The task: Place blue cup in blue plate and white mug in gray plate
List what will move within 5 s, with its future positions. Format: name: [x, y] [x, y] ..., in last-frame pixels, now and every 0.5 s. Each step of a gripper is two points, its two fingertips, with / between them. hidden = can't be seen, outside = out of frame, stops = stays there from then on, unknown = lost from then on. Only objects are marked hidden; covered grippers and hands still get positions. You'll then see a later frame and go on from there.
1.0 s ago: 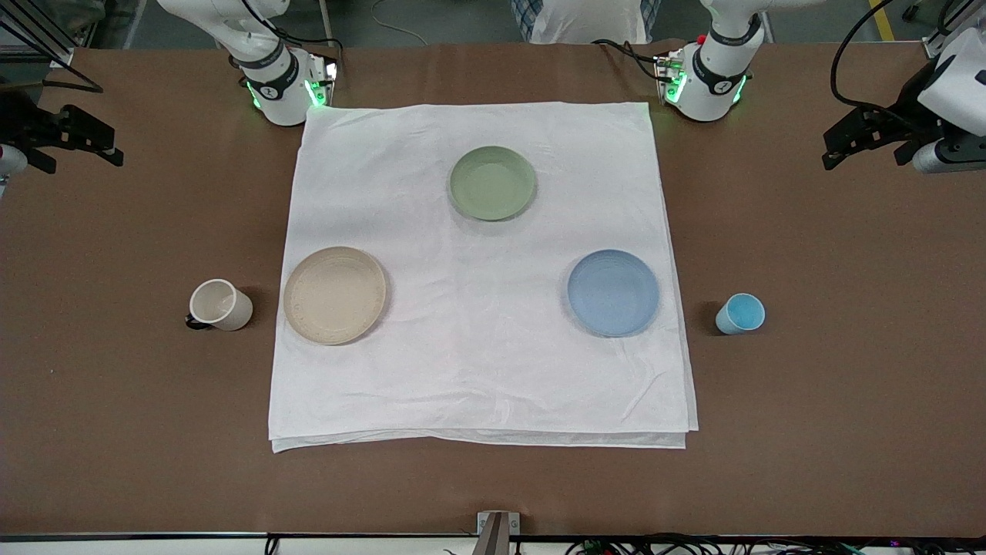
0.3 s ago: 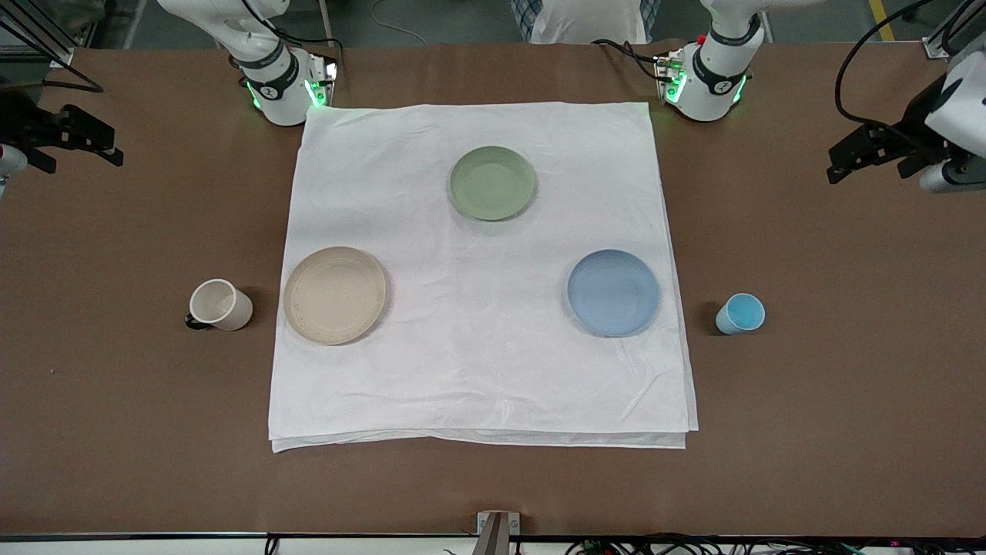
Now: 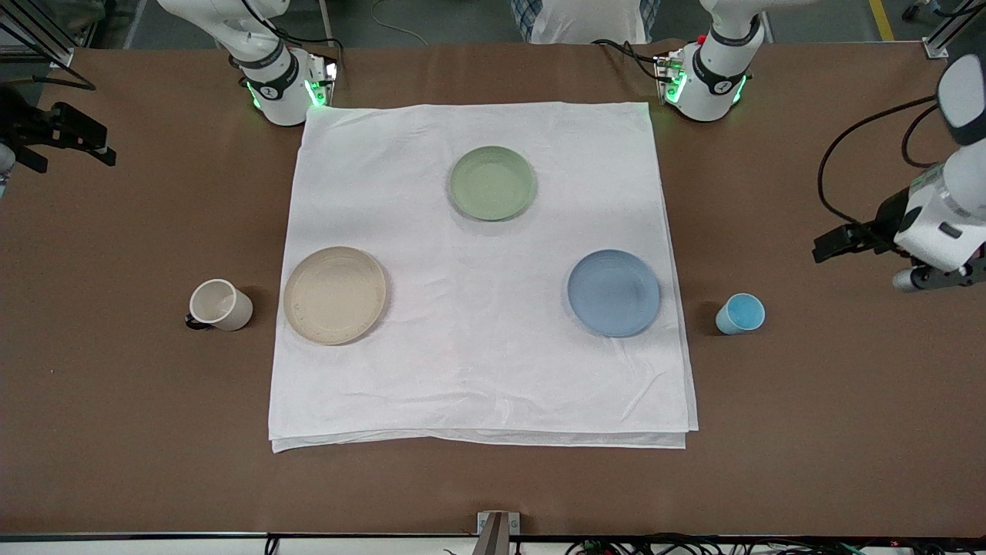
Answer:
blue cup: [739, 315] [739, 315] [738, 314] [718, 310] [698, 306] [673, 301] [645, 296] [631, 294] stops
white mug with black handle: [220, 305] [220, 305] [220, 305] [221, 303] [222, 301] [236, 292] [257, 278] [294, 272] [322, 274] [331, 275] [335, 274]
robot's left gripper: [818, 255]/[873, 247] [771, 298]/[816, 291] [748, 318]/[779, 313] [742, 317]/[755, 315] [730, 315]/[732, 315] [649, 292]/[650, 292] [632, 290]/[643, 288] [696, 308]/[744, 295] [827, 280]/[892, 272] [876, 210]/[950, 206] [854, 184]/[923, 183]
robot's right gripper: [49, 167]/[112, 160] [45, 260]/[100, 261] [121, 299]/[158, 320] [173, 302]/[203, 327] [185, 305]/[209, 325] [198, 312]/[204, 317] [208, 305]/[216, 309] [293, 291]/[302, 293] [308, 299]/[317, 301] [308, 307]/[336, 310] [278, 316]/[322, 319]

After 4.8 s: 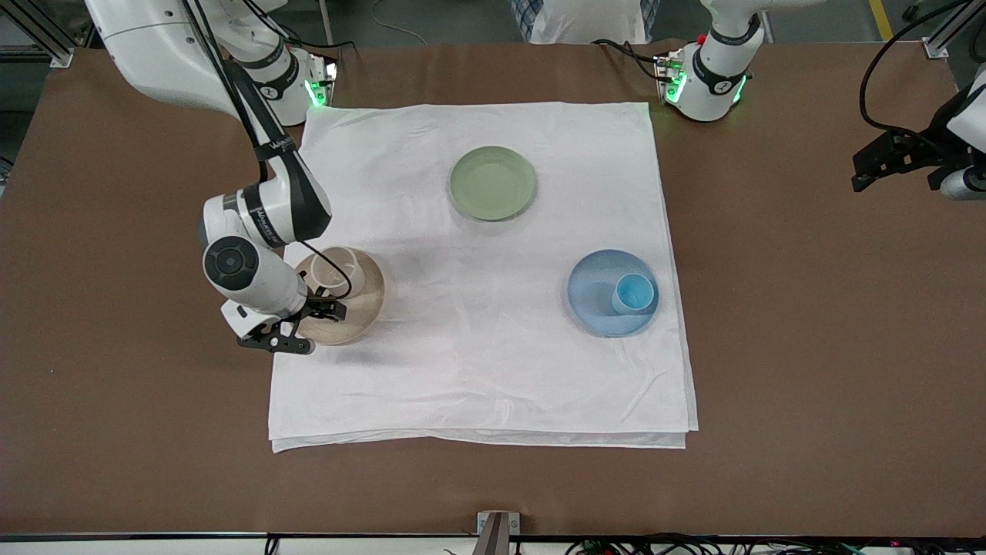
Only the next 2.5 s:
robot's left gripper: [858, 186]/[928, 185] [844, 184]/[912, 184] [839, 184]/[908, 184] stops
robot's right gripper: [293, 312]/[336, 316] [214, 319]/[263, 318] [108, 288]/[164, 287] [94, 274]/[152, 273] [87, 254]/[145, 253] [80, 196]/[140, 195]

